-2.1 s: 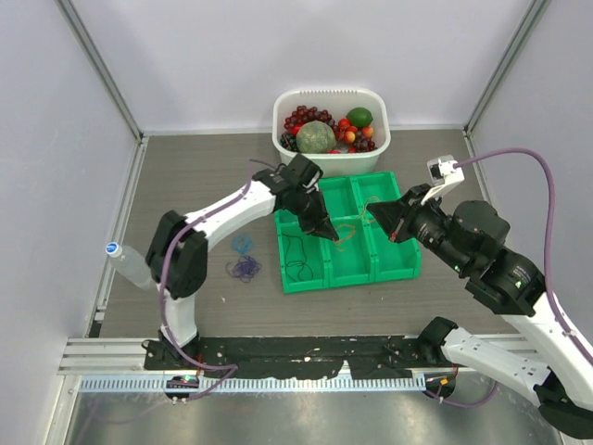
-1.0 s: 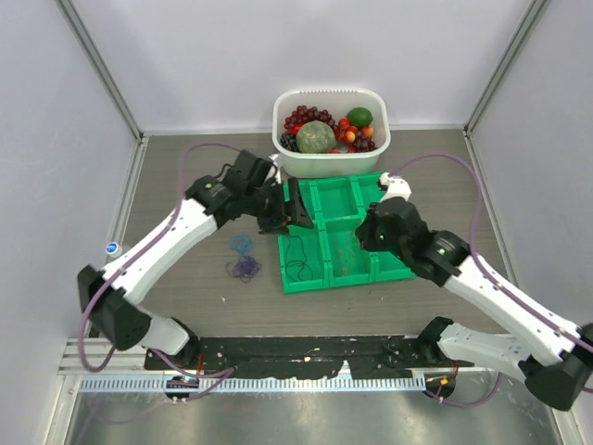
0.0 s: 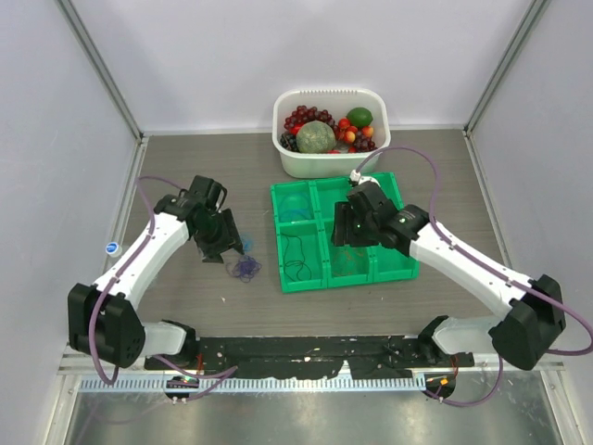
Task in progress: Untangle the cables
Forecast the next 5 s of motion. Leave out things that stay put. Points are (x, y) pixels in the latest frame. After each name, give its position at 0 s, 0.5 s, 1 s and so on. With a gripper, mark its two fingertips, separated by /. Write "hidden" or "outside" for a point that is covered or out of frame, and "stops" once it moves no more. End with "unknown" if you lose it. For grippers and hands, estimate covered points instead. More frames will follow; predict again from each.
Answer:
blue cable: (242, 244) (242, 243) (242, 242) (242, 241) (237, 214) (236, 190) (247, 194) stops
dark purple cable: (245, 269) (245, 269) (245, 269) (245, 269) (233, 248) (221, 226) stops
light purple cable: (245, 269) (245, 269) (245, 269) (245, 269) (233, 248) (221, 227) stops
robot's left gripper: (224, 260)/(242, 252) (227, 260)/(242, 253) (225, 255)/(240, 252) (235, 237)/(235, 237) (217, 194)/(217, 194) (227, 188)/(227, 188) (239, 194)/(239, 194) (240, 193)/(240, 193) stops
robot's right gripper: (333, 240)/(353, 239) (328, 251)/(344, 250) (324, 233)/(339, 231) (326, 235)/(340, 232) (300, 220)/(315, 217) (262, 203)/(274, 202) (254, 194)/(264, 193) (253, 197)/(260, 195) (251, 201)/(258, 198) (250, 204)/(257, 201) (255, 202)/(256, 202)

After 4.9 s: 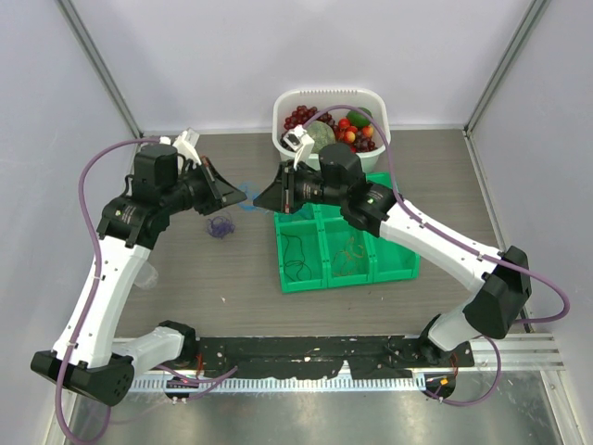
blue cable: (248, 197) (254, 193) (262, 197) (268, 198) (298, 206) (324, 200) (318, 201) (299, 202) (296, 206) stops
robot's left gripper: (244, 195)/(244, 195) (236, 196)/(236, 196) (220, 205)/(220, 205) (201, 209)/(201, 209) (259, 210)/(259, 210) (329, 187)/(329, 187) (312, 194)/(312, 194) (281, 198)/(292, 192) (218, 221)/(241, 208) (214, 229)/(233, 219) (224, 217)/(237, 211)
robot's right gripper: (255, 203)/(256, 202) (285, 187)/(285, 187) (368, 170)/(369, 170) (395, 167)/(395, 167) (343, 179)/(343, 179) (367, 161)/(367, 161) (348, 162)/(348, 162) (314, 169)/(314, 169) (293, 196)/(296, 196) (295, 202)/(316, 199) (317, 209)/(338, 205)

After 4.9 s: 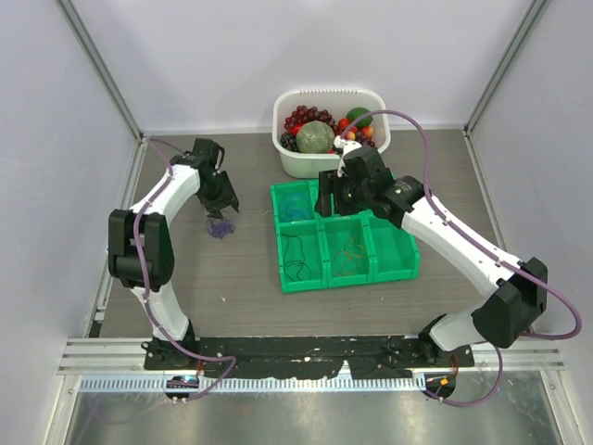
dark purple cable: (221, 226) (221, 226) (223, 215) (225, 199) (232, 184) (233, 181) (221, 180) (225, 181) (224, 181) (227, 183) (208, 202)
light purple cable: (221, 227) (221, 227) (223, 219) (225, 202) (233, 190) (234, 186) (221, 184) (225, 186) (224, 185) (228, 188) (229, 222)
robot's left gripper: (224, 217)/(237, 210) (231, 215)/(231, 215) (208, 187)/(208, 187) (214, 171)/(214, 171) (211, 138)/(211, 138) (209, 141)/(209, 141) (214, 148)/(214, 148) (217, 148)/(217, 148) (222, 145)/(222, 145) (215, 135)/(215, 135) (142, 107)/(142, 107)
robot's right gripper: (317, 208)/(338, 205) (314, 211)/(334, 207) (281, 213)/(298, 206) (228, 211)/(245, 199) (242, 211)/(242, 211) (244, 218)/(259, 210) (233, 188)/(253, 176) (231, 185)/(248, 175) (235, 184)/(238, 183) (237, 186)/(237, 186) (246, 227)/(246, 227)

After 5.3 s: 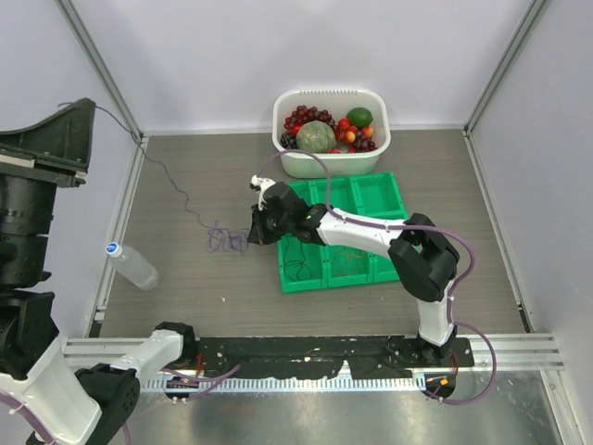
dark purple cable: (196, 213) (163, 197) (143, 205) (150, 203) (153, 209) (154, 209) (168, 219) (206, 244) (244, 263) (240, 260) (228, 250)
light purple cable: (230, 241) (237, 249) (228, 257) (213, 268) (201, 277) (201, 277) (203, 277) (213, 279) (254, 293) (250, 291) (243, 287)
robot's left gripper: (93, 94)/(93, 94) (14, 52)/(14, 52) outside (28, 55)/(28, 55) (36, 54)/(36, 54) (50, 60)/(50, 60) (68, 62)/(68, 62) (154, 152)/(168, 126) (196, 239)/(215, 215) (210, 263)/(226, 248) (220, 244)/(236, 238)
robot's right gripper: (250, 240)/(250, 240) (256, 252)/(256, 252) (256, 248)/(257, 247) (234, 223)/(251, 208) (167, 216)/(181, 196) (160, 232)/(174, 215) (161, 229)/(163, 226) (211, 236)/(211, 235) (217, 214)/(218, 214) (213, 200)/(213, 200) (201, 194)/(201, 194)

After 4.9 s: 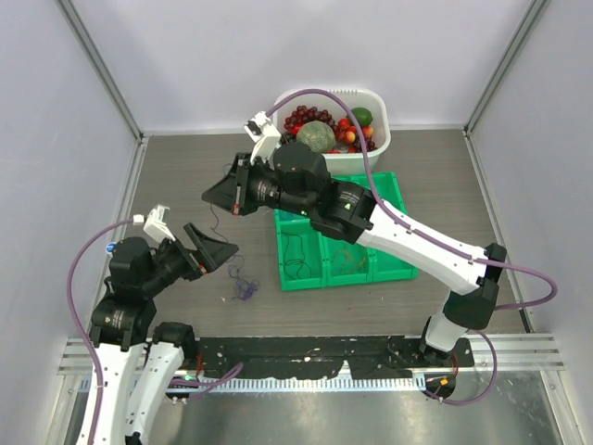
dark purple cable: (233, 256) (212, 228) (231, 159) (286, 145) (407, 155) (348, 179) (368, 184) (347, 184) (338, 196) (338, 203) (338, 204)
light purple cable: (245, 289) (235, 278) (204, 241) (204, 241) (204, 243) (203, 249) stops
robot's left gripper: (218, 253)/(236, 245) (220, 246)/(228, 239) (209, 250)/(217, 243) (203, 259)/(218, 246) (198, 265)/(219, 246) (214, 237)/(233, 219) (218, 236)/(239, 219) (219, 227)/(243, 212) (220, 226)/(244, 211) (226, 222)/(249, 207) (232, 226)/(254, 211)
robot's right gripper: (205, 196)/(205, 196) (178, 149)/(179, 149) (242, 90)/(243, 90) (319, 74)/(319, 74) (389, 65)/(390, 65) (356, 118)/(357, 118) (350, 119)/(351, 119) (342, 133)/(342, 133) (327, 179)/(327, 179) (332, 200)/(333, 201) (326, 200)/(339, 204)

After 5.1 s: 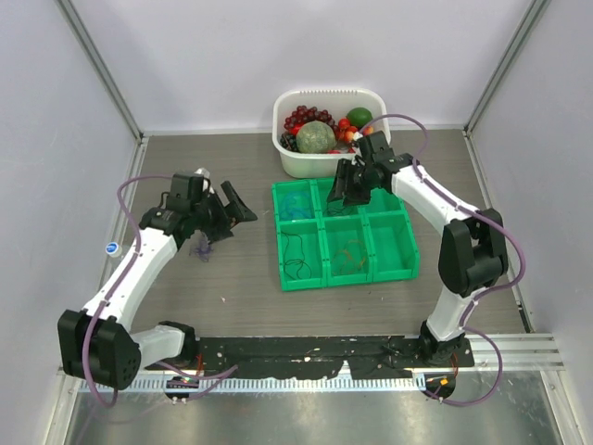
light purple cable: (203, 249) (203, 249) (207, 245) (223, 233) (238, 224) (240, 224) (245, 219) (243, 218) (233, 218) (194, 201) (152, 176)
robot's left gripper: (233, 232)/(255, 217) (203, 259)/(223, 243) (207, 248)/(208, 247) (228, 220)/(228, 220) (239, 223)/(239, 223) (242, 223)/(242, 223) (240, 216)/(240, 216) (224, 213)/(224, 213) (200, 204)/(200, 204) (171, 179)/(171, 179) (162, 159)/(162, 159)
robot's right gripper: (328, 201)/(343, 204) (319, 208)/(335, 208) (312, 219)/(327, 218) (284, 223)/(297, 221) (245, 227)/(254, 224) (247, 239)/(256, 234) (251, 233)/(251, 233) (262, 235)/(262, 235) (273, 244)/(274, 243) (255, 248)/(256, 246) (264, 261)/(274, 252)

